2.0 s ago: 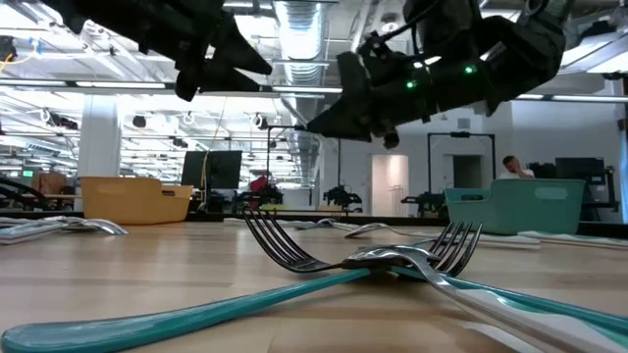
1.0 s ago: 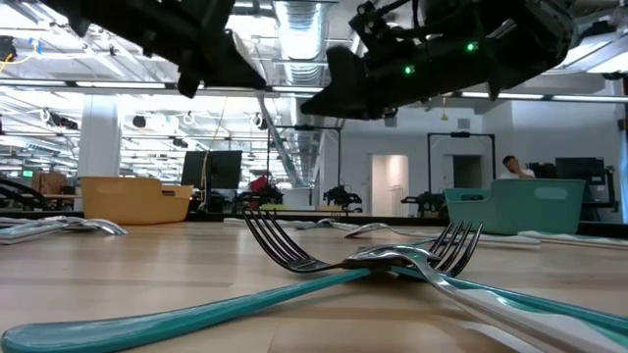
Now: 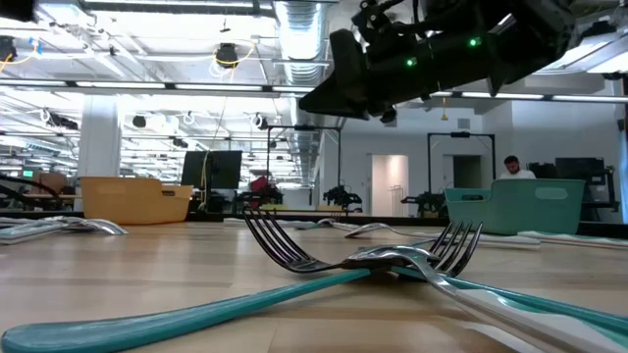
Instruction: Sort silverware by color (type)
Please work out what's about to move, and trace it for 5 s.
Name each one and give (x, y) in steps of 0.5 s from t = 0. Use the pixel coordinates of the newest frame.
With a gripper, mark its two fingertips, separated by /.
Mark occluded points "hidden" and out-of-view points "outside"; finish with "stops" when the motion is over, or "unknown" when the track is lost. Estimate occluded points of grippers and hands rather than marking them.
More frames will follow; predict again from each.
robot's left gripper: outside outside outside outside outside (187, 98)/(188, 91) (266, 93)/(267, 88) (277, 105)/(280, 102) (289, 141)/(293, 137) (292, 67)/(294, 62) (267, 87)/(270, 83)
robot's right gripper: (300, 105)/(308, 109) (292, 104)/(299, 109) (290, 104)/(296, 110) (298, 135)/(304, 139) (330, 151)/(336, 154) (449, 162)/(455, 164) (626, 197)/outside (574, 193)/(582, 190) (595, 183)/(608, 175) (502, 200)/(519, 204) (431, 199)/(446, 206)

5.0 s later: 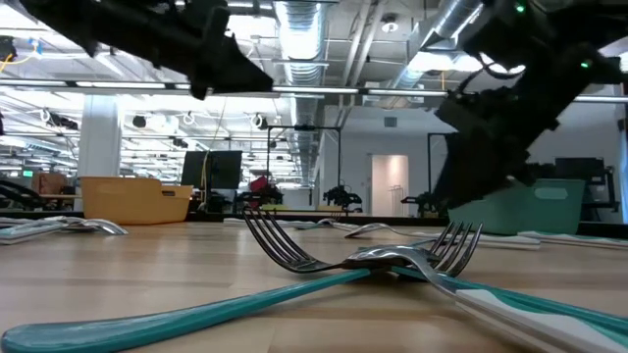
silver fork with white handle: (444, 236) (444, 236) (444, 236) (444, 236) (444, 236) (454, 232) (477, 172) (498, 166) (518, 176) (539, 187) (543, 189)
robot's left gripper: (267, 87)/(270, 83) (229, 118)/(233, 117) (241, 150)/(242, 151) (250, 141)/(252, 141) (253, 150)/(255, 149) (253, 145)/(255, 146) (257, 133)/(260, 132) (259, 133)/(261, 130) (266, 110)/(268, 106) (272, 99)/(274, 95) (273, 98)/(276, 94)
robot's right gripper: (431, 199)/(446, 206) (437, 212)/(453, 219) (486, 172)/(503, 173) (430, 149)/(441, 157) (411, 234)/(418, 237) (435, 247)/(435, 247) (440, 152)/(442, 152) (493, 163)/(495, 162) (499, 173)/(509, 167) (480, 167)/(491, 163) (460, 204)/(463, 202)

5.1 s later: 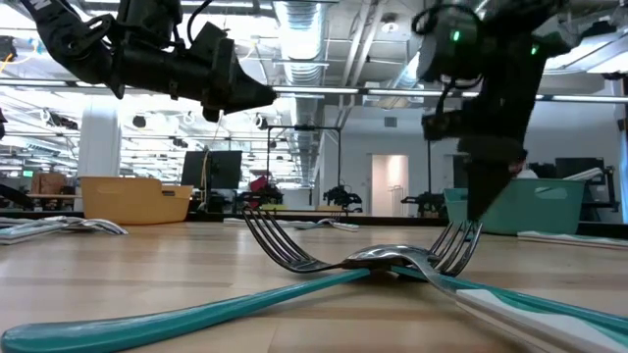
black fork with teal handle: (427, 246) (427, 246) (427, 246) (427, 246) (436, 240) (418, 198) (370, 133) (355, 115) (351, 113) (245, 114) (164, 137)
robot's left gripper: (273, 100)/(275, 96) (272, 102)/(275, 99) (268, 107)/(272, 102) (254, 115)/(259, 112) (252, 123)/(258, 120) (250, 132)/(256, 129) (269, 98)/(275, 90) (324, 69)/(333, 56) (329, 71)/(330, 71) (253, 97)/(253, 97) (182, 119)/(182, 119)
robot's right gripper: (471, 223)/(473, 220) (479, 242)/(477, 242) (451, 178)/(450, 177) (466, 229)/(456, 223) (469, 253)/(461, 249) (417, 218)/(417, 218) (363, 119)/(363, 119) (343, 105)/(343, 104) (345, 103)/(345, 103) (345, 100)/(354, 102) (346, 112)/(356, 114)

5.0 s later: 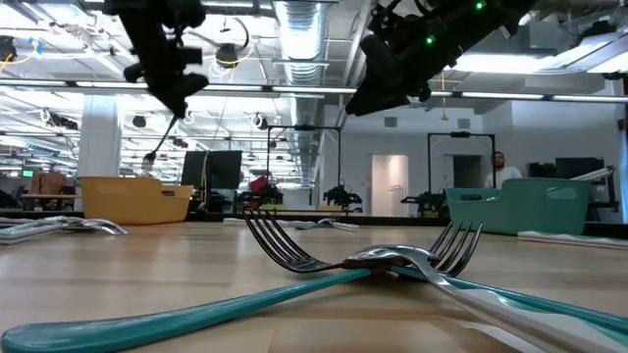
black fork with teal handle: (164, 137) (140, 162) hidden hidden hidden hidden hidden hidden hidden hidden hidden
robot's left gripper: (182, 119)/(182, 119) (161, 145)/(161, 145) (157, 135)/(168, 140) (189, 104)/(199, 99) (245, 108)/(253, 100) (261, 73)/(270, 63) (234, 78)/(243, 73) (236, 92)/(245, 86) (226, 85)/(234, 77) (240, 94)/(249, 85) (227, 66)/(234, 54)
robot's right gripper: (346, 112)/(356, 114) (356, 125)/(365, 126) (364, 134)/(373, 135) (364, 135)/(374, 135) (365, 138)/(375, 138) (382, 173)/(390, 174) (374, 145)/(382, 149) (401, 159)/(409, 163) (455, 187)/(461, 189) (493, 194)/(495, 197) (380, 0)/(376, 20)

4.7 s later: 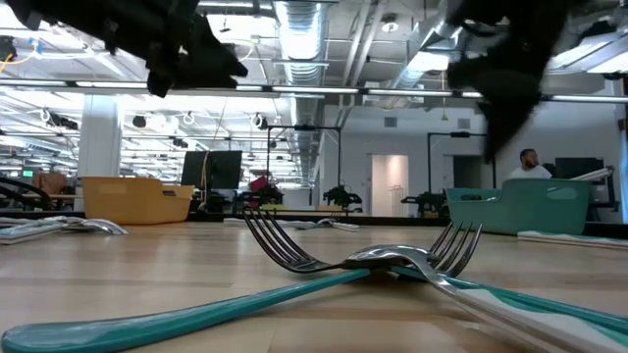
knife with teal and white handle: (594, 241) (594, 241) (594, 241) (594, 241) (594, 241) (594, 241) (594, 241) (594, 241) (592, 241) (573, 234) (497, 192)
robot's left gripper: (237, 84)/(246, 74) (231, 65)/(234, 51) (266, 72)/(272, 59) (253, 86)/(258, 74) (260, 78)/(263, 64) (252, 67)/(253, 53) (254, 66)/(254, 53) (266, 82)/(269, 68) (267, 85)/(271, 73) (269, 91)/(274, 80) (273, 90)/(278, 77)
robot's right gripper: (483, 162)/(487, 162) (459, 24)/(445, 51) (477, 97)/(476, 103) outside outside outside outside outside (623, 249)/outside (619, 258)/(623, 257) (488, 196)/(488, 197)

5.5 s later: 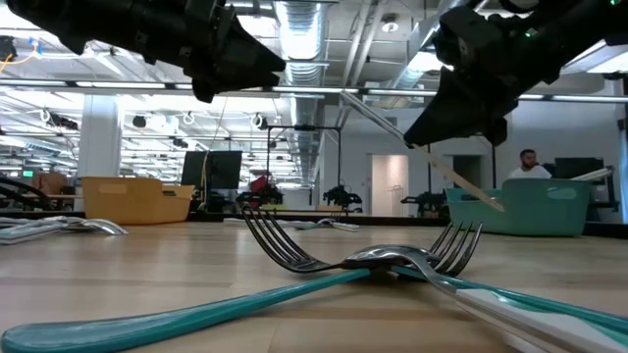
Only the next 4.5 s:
knife with teal and white handle: (421, 150) (387, 115) (359, 87) (357, 85) (230, 74) (61, 84) hidden hidden hidden hidden
robot's left gripper: (278, 79)/(284, 67) (287, 80)/(293, 68) (304, 57)/(310, 38) (330, 39)/(336, 25) (282, 74)/(284, 73) (141, 39)/(142, 34) outside outside outside outside
robot's right gripper: (407, 140)/(407, 141) (375, 110)/(376, 111) (352, 78)/(352, 79) (349, 75)/(349, 75) (353, 92)/(358, 95) (365, 123)/(373, 126) (365, 112)/(372, 119) (365, 108)/(373, 116) (366, 111)/(373, 119) (373, 123)/(380, 129)

